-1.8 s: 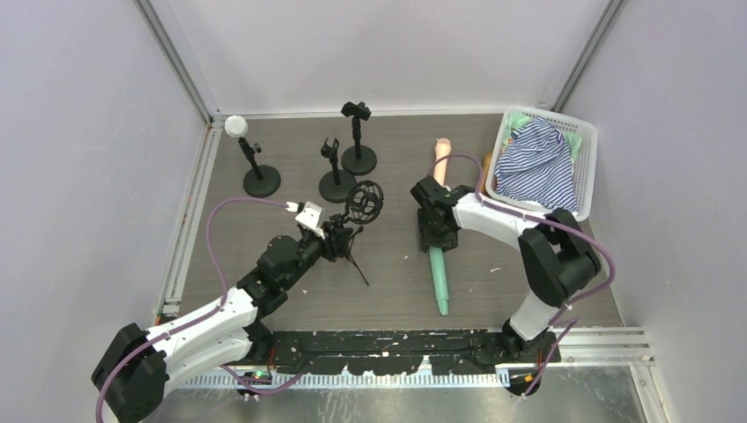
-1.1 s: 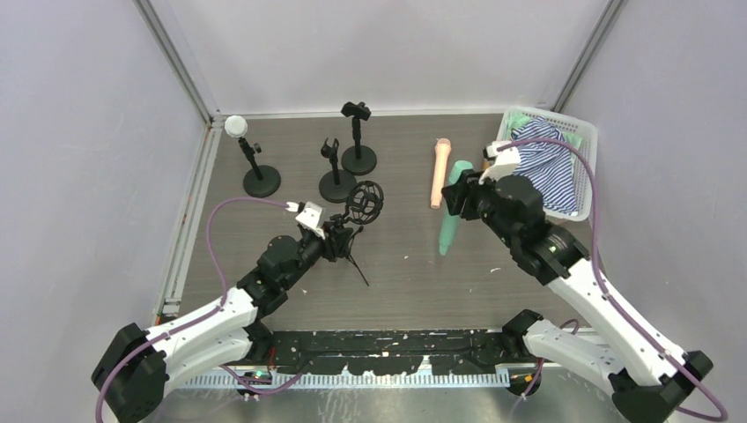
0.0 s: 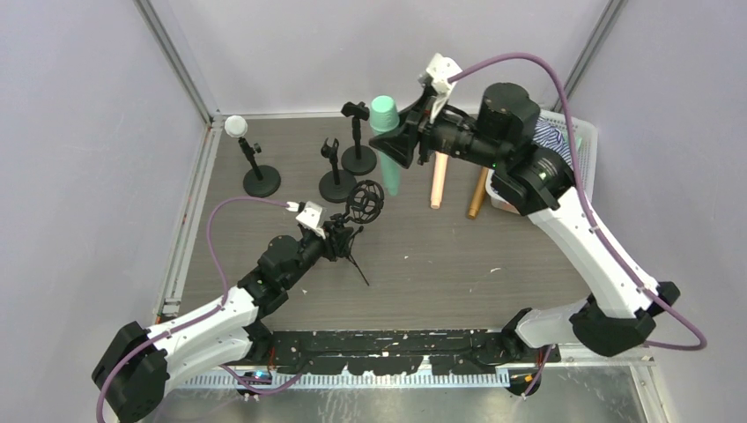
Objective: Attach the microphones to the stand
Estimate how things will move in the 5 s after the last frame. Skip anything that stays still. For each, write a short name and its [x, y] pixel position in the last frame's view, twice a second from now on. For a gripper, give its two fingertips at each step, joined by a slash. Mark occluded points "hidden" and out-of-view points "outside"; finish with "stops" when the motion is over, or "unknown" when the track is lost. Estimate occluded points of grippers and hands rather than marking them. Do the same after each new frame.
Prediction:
green microphone: [388, 141] [348, 146] [340, 160] [333, 174] [331, 185] [349, 195] [357, 199] [360, 200] [355, 196] [315, 186] [247, 183]
black tripod stand with shock mount: [356, 223] [356, 223] [356, 223] [357, 223] [357, 223] [357, 223] [357, 223] [356, 222] [349, 218] [314, 208] [253, 205]
robot's left gripper: [344, 223]/[351, 227] [344, 223]/[352, 227] [345, 223]/[352, 227] [345, 223]/[353, 227] [345, 223]/[353, 227] [345, 224]/[353, 227] [345, 224]/[353, 227] [346, 224]/[353, 228] [338, 218]/[346, 221] [297, 214]/[305, 214] [243, 220]/[251, 215]
robot's right gripper: [372, 140]/[383, 122] [331, 150]/[340, 130] [305, 178]/[311, 157] [313, 182]/[319, 161] [316, 191]/[321, 170] [330, 203]/[335, 183] [344, 203]/[351, 184] [344, 203]/[357, 172] [372, 212]/[389, 181] [396, 220]/[417, 191] [402, 224]/[423, 196]

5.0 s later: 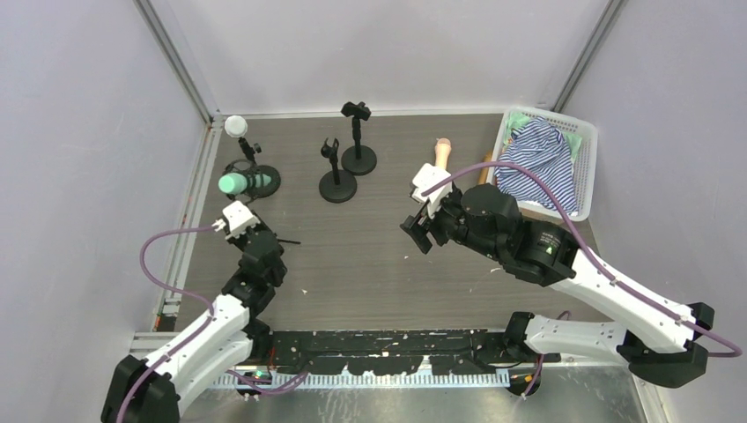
green microphone: [242, 182] [194, 171] [204, 142] stops
black tripod stand with shock mount: [249, 204] [213, 188] [219, 171] stops
robot's left gripper: [240, 220]/[248, 215] [209, 208]/[215, 201] [214, 182]/[221, 176] [209, 198]/[231, 175] [226, 220]/[253, 194] [280, 220]/[313, 211] [302, 189]/[332, 191] [320, 163]/[340, 175] [323, 156]/[336, 168] [329, 150]/[338, 161] [337, 152]/[342, 158]
robot's right gripper: [403, 225]/[423, 197] [406, 226]/[428, 198] [414, 227]/[436, 198] [414, 231]/[436, 203] [420, 234]/[443, 206] [428, 233]/[455, 211] [431, 233]/[460, 216] [432, 237]/[461, 219] stops

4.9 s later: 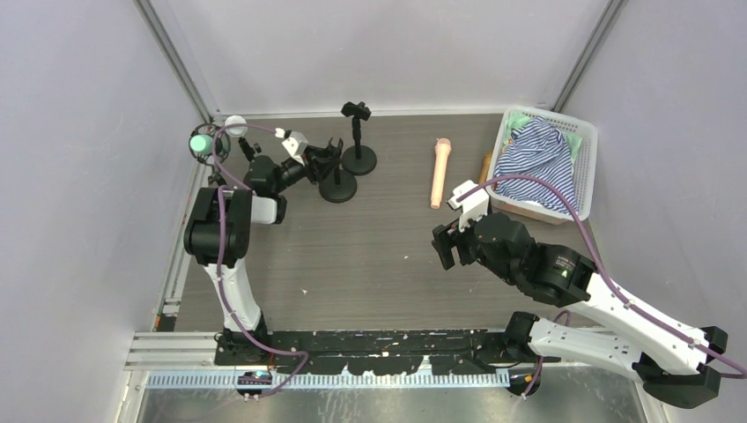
black round-base stand with clip: [336, 176] [340, 181] [349, 194] [350, 195] [350, 195] [350, 195] [350, 195] [348, 199] [350, 216] [347, 225] [344, 226]
robot's left gripper: [336, 152]/[342, 159] [340, 156]/[345, 160] [346, 170]/[353, 173] [338, 182]/[359, 191] [338, 179]/[352, 189] [347, 168]/[357, 179] [350, 165]/[358, 174] [352, 170]/[356, 174] [356, 192]/[360, 197] [348, 199]/[352, 203] [338, 199]/[343, 202]
robot's right gripper: [434, 242]/[463, 223] [434, 242]/[463, 224] [434, 244]/[462, 225] [432, 245]/[460, 226] [431, 246]/[459, 227] [431, 247]/[458, 228] [431, 247]/[458, 228] [433, 242]/[463, 224] [447, 216]/[479, 214] [441, 182]/[469, 190] [438, 170]/[464, 179]

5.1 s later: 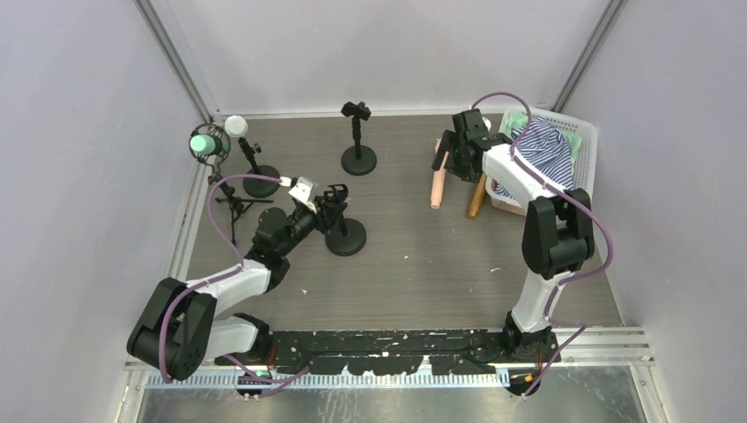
black round-base stand with clip: [343, 226] [343, 227] [343, 230] [345, 233] [345, 235] [344, 240] [346, 245] [349, 250] [352, 254] [354, 257] [355, 260]
peach microphone: [440, 172] [440, 172] [440, 172] [441, 173] [443, 184] [448, 179] [461, 180] [475, 181] [484, 182] [489, 187] [477, 185]
robot's left gripper: [338, 199]/[343, 202] [339, 201]/[345, 204] [340, 205]/[345, 209] [345, 209]/[351, 213] [345, 211]/[350, 215] [343, 216]/[349, 220] [343, 219]/[348, 223] [342, 220]/[347, 223] [347, 221]/[352, 223] stops
robot's right gripper: [438, 169]/[464, 178] [438, 161]/[462, 169] [435, 166]/[457, 171] [437, 166]/[456, 169] [439, 173]/[450, 176] [442, 167]/[453, 169] [472, 156]/[482, 160] [476, 170]/[486, 174] [477, 165]/[487, 168] [483, 184]/[497, 187] [475, 171]/[487, 173]

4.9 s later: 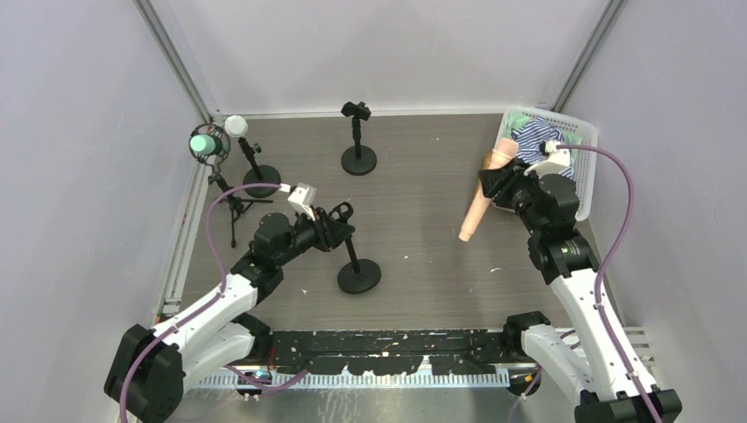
black round-base stand with clip: [355, 259] [358, 263] [365, 262] [375, 257] [379, 263] [382, 267] [382, 268] [385, 269] [388, 269] [390, 266] [391, 263]
peach microphone: [489, 187] [399, 173] [374, 153] [375, 156] [378, 167] [385, 176] [387, 184] [389, 183] [391, 181] [395, 180] [399, 179]
robot's left gripper: [347, 225]/[352, 226] [351, 227]/[356, 229] [355, 225]/[360, 226] [363, 218]/[367, 219] [369, 224]/[373, 225] [374, 229]/[378, 230] [374, 229]/[377, 230] [376, 230]/[379, 231] [378, 230]/[382, 231] [378, 230]/[382, 231] [382, 224]/[386, 224]
robot's right gripper: [482, 173]/[494, 176] [390, 161]/[403, 158] [365, 142]/[377, 137] [364, 145]/[376, 138] [370, 161]/[381, 153] [373, 174]/[384, 165] [377, 185]/[388, 176] [378, 182]/[389, 176] [378, 182]/[389, 177] [378, 183]/[389, 179] [385, 181]/[396, 177]

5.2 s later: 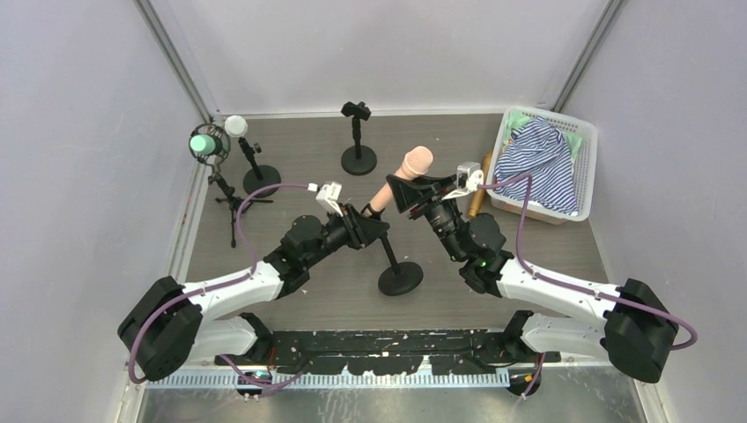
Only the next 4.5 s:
black round-base stand with clip: [392, 262] [392, 258] [393, 246] [394, 231] [382, 237] [370, 244] [366, 250] [361, 255] stops
peach microphone: [400, 179] [402, 178] [396, 171] [387, 162] [400, 183] [408, 203] [404, 211] [401, 219] stops
robot's left gripper: [383, 221]/[388, 222] [383, 217]/[388, 217] [385, 216]/[389, 217] [381, 189]/[384, 192] [373, 204]/[378, 208] [369, 212]/[374, 217] [366, 222]/[372, 226] [362, 224]/[368, 229] stops
robot's right gripper: [386, 180]/[397, 176] [385, 179]/[397, 174] [395, 182]/[407, 177] [394, 219]/[415, 201] [425, 216]/[451, 196] [419, 227]/[448, 209] [409, 212]/[434, 201] [397, 221]/[420, 210] [402, 225]/[424, 215] [402, 227]/[418, 219]

